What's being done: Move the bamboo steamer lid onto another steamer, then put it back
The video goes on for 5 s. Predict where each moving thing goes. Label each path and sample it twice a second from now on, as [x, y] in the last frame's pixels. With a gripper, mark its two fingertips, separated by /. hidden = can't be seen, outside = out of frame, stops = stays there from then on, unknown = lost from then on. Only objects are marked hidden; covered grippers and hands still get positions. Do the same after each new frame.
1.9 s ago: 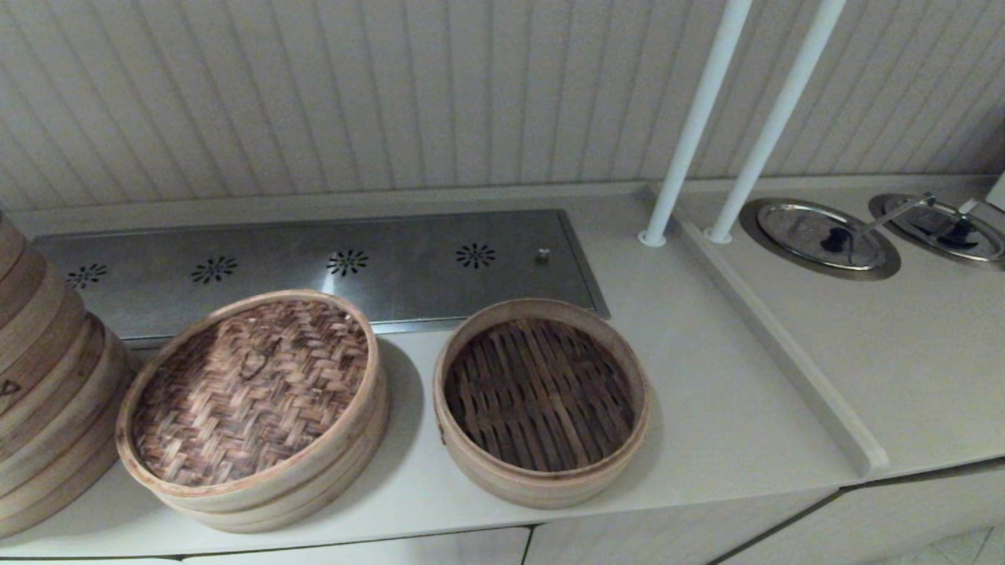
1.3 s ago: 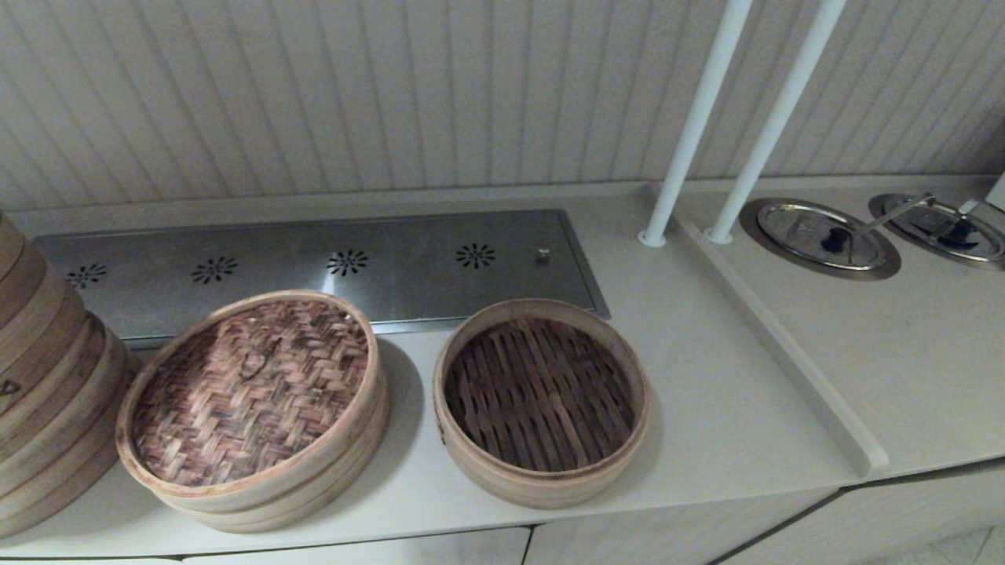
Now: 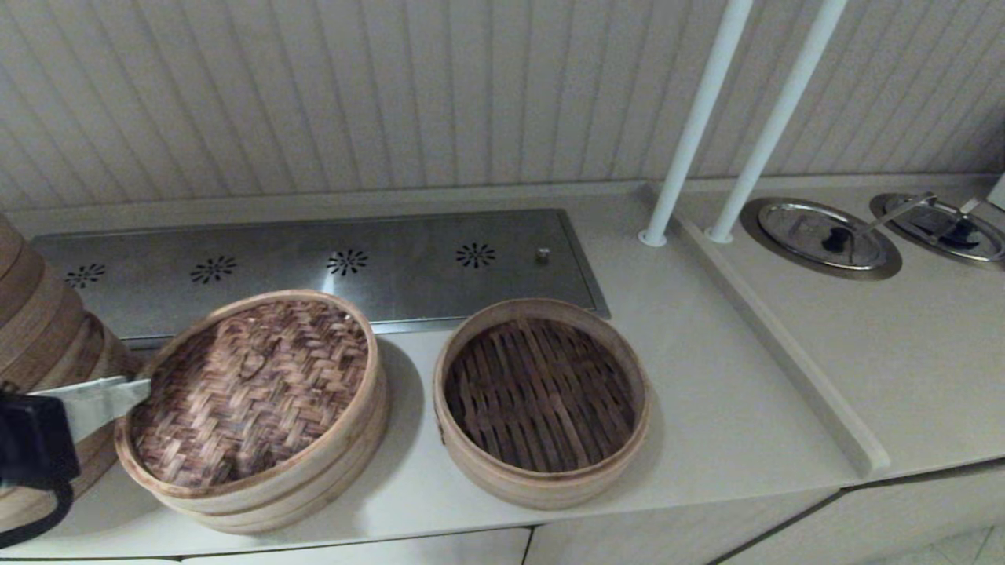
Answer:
woven bamboo steamer lid: [253, 400] [253, 400] [253, 400] [253, 400] [253, 400] [253, 400] [252, 399] [250, 391] [247, 376] [244, 360] [282, 345]
robot's left gripper: [121, 381]/[142, 382] [168, 370]/[230, 370] [182, 378]/[257, 379] [194, 368]/[271, 371] [200, 365]/[274, 367] [237, 372]/[240, 372] [239, 366]/[240, 366] [233, 333]/[235, 333] [230, 326]/[231, 326] [229, 307]/[230, 307] [271, 289]/[272, 290]

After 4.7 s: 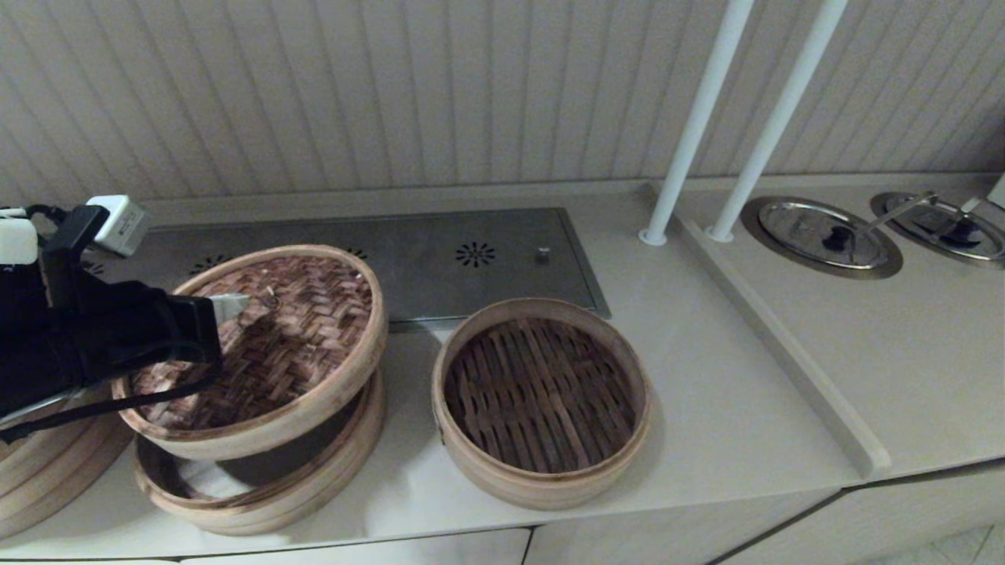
woven bamboo steamer lid: [253, 353] [308, 338] [366, 325] [430, 336] [470, 361] stops
robot's left gripper: [242, 299]/[244, 299] [298, 280]/[299, 280] [360, 268]/[361, 269] [431, 278]/[432, 278] [491, 294]/[493, 295] [470, 291]/[480, 294] [438, 301]/[493, 318] [441, 308]/[511, 331] [439, 318]/[506, 342] [467, 326]/[469, 327] [467, 317]/[468, 318]

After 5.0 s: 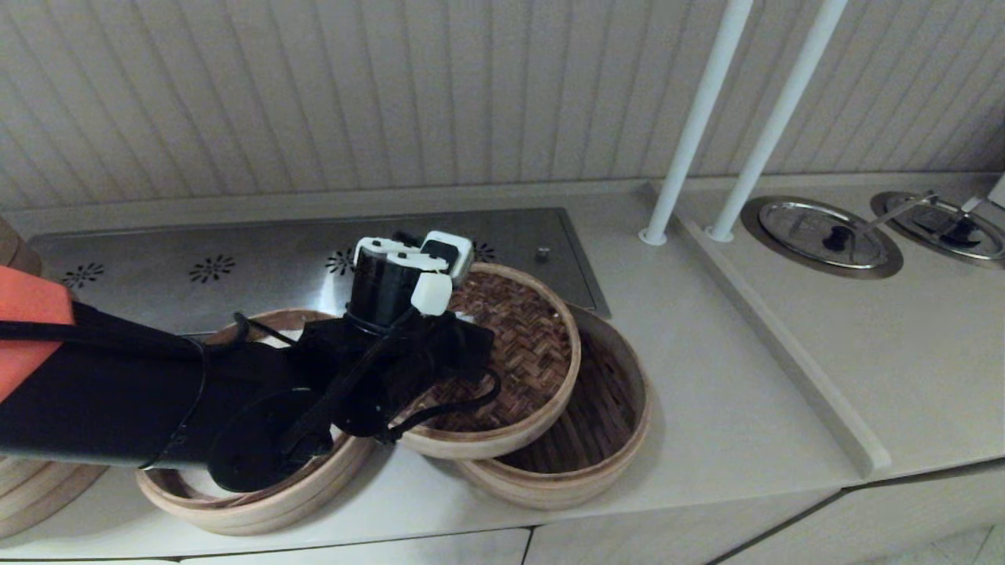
woven bamboo steamer lid: [471, 361] [494, 353] [517, 345] [528, 360] [540, 375] [548, 385] stops
robot's left gripper: [467, 317]/[468, 318] [475, 293]/[476, 294] [510, 297]/[511, 297] [544, 328]/[546, 329] [556, 346]/[558, 347] [555, 352]/[556, 352] [525, 330]/[567, 348] [421, 270]/[495, 290] [190, 308]/[278, 315] [64, 417]/[67, 417] outside

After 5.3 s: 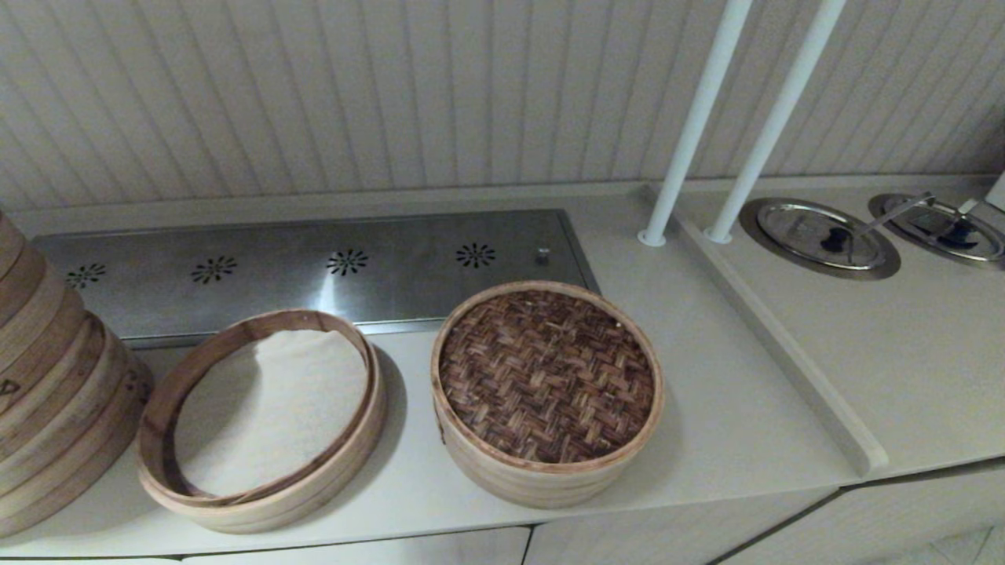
robot's left gripper: outside outside outside outside outside [205, 407]/[207, 407] [454, 354]/[455, 355] [533, 363]/[575, 380] [532, 353]/[599, 380] [527, 345]/[600, 376] [522, 333]/[598, 369]

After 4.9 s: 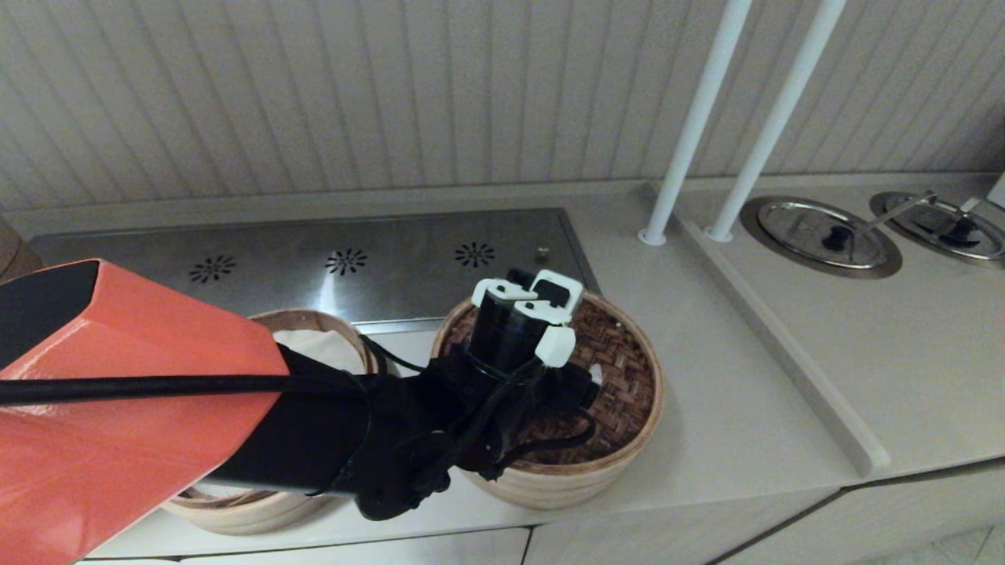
robot's left gripper: [523, 334]/[599, 370] [517, 323]/[597, 358] [513, 310]/[595, 344] [508, 298]/[592, 332] [492, 293]/[573, 330] [496, 309]/[573, 350] [501, 310]/[577, 349] [520, 320]/[560, 340] [540, 326]/[541, 327] [541, 315]/[542, 315] [537, 306]/[538, 307]

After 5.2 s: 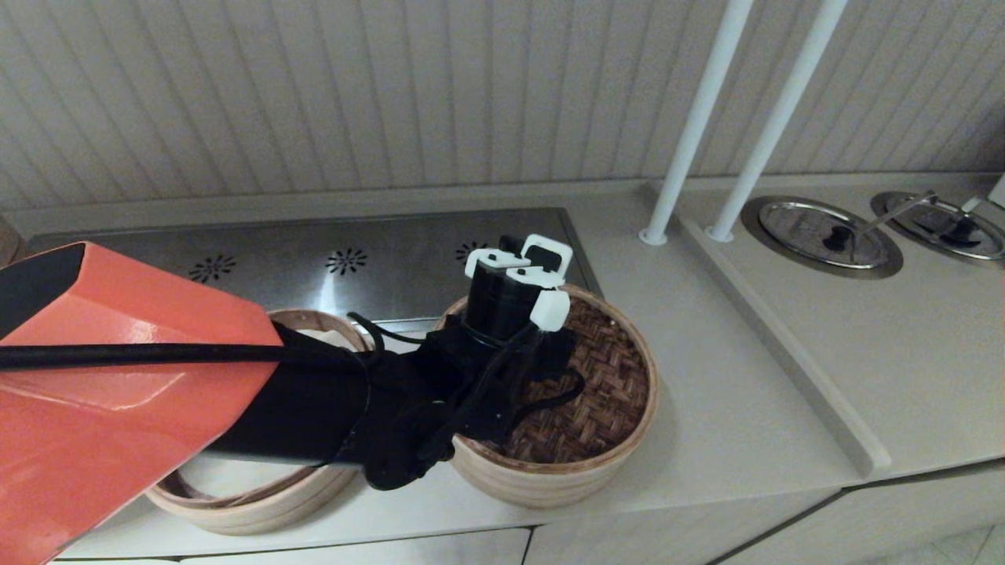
woven bamboo steamer lid: [543, 383] [543, 383] [543, 383] [543, 383] [543, 383] [540, 381] [538, 379] [534, 374] [527, 364] [509, 353] [480, 343]
robot's left gripper: [538, 310]/[539, 311] [516, 307]/[563, 326] [516, 314]/[583, 344] [513, 316]/[586, 349] [519, 320]/[573, 344] [542, 332]/[544, 332] [541, 328]/[543, 329] [538, 315]/[540, 316] [537, 303]/[540, 304] [530, 290]/[533, 290] [485, 278]/[487, 279]

